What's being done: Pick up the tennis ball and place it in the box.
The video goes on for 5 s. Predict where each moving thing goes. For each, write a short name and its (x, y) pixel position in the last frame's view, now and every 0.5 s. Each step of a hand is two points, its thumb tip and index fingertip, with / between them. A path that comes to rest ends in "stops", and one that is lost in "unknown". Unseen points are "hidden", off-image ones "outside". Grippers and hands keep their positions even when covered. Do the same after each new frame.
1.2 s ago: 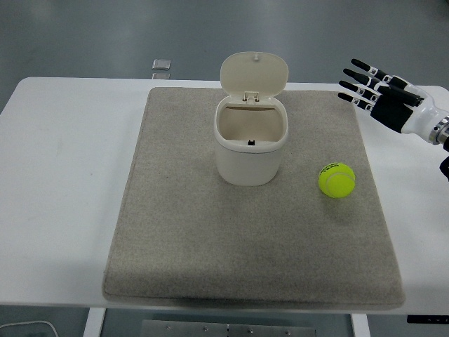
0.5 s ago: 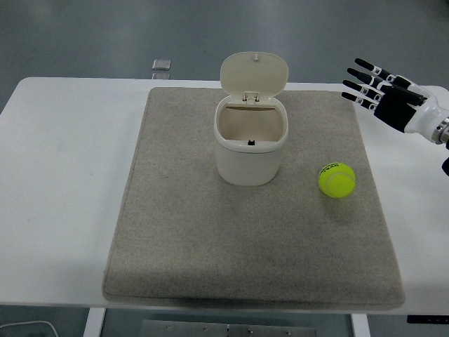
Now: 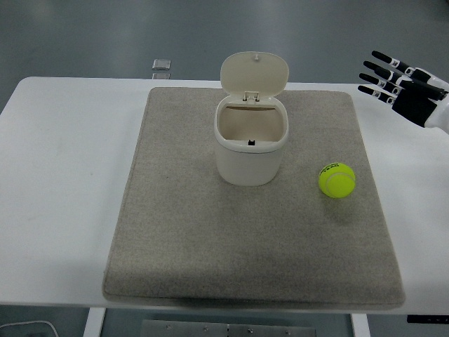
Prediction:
yellow tennis ball: (337, 180) (337, 180) (337, 180) (337, 180) (337, 180) (337, 180) (336, 179) (331, 171) (303, 140) (281, 122) (259, 115)
black and white robot hand: (401, 84)/(373, 53) (381, 93)/(375, 67) (384, 123)/(377, 89) (362, 156)/(344, 112) (350, 184)/(326, 142) (341, 198)/(318, 157) (336, 199)/(315, 163) (330, 191)/(310, 160) (304, 164)/(279, 131) (283, 147)/(255, 112) (259, 138)/(235, 102)

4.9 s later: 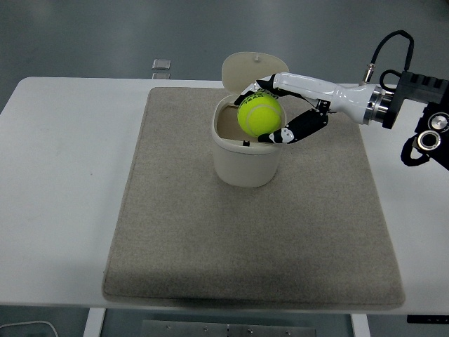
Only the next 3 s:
yellow tennis ball: (260, 116) (259, 111) (253, 146) (257, 148) (261, 150) stops
black and white robot hand: (259, 138)/(235, 103) (258, 134)/(236, 98) (260, 138)/(233, 91) (269, 148)/(239, 102) (303, 126)/(280, 81) (331, 106)/(318, 69) (347, 85)/(342, 62)

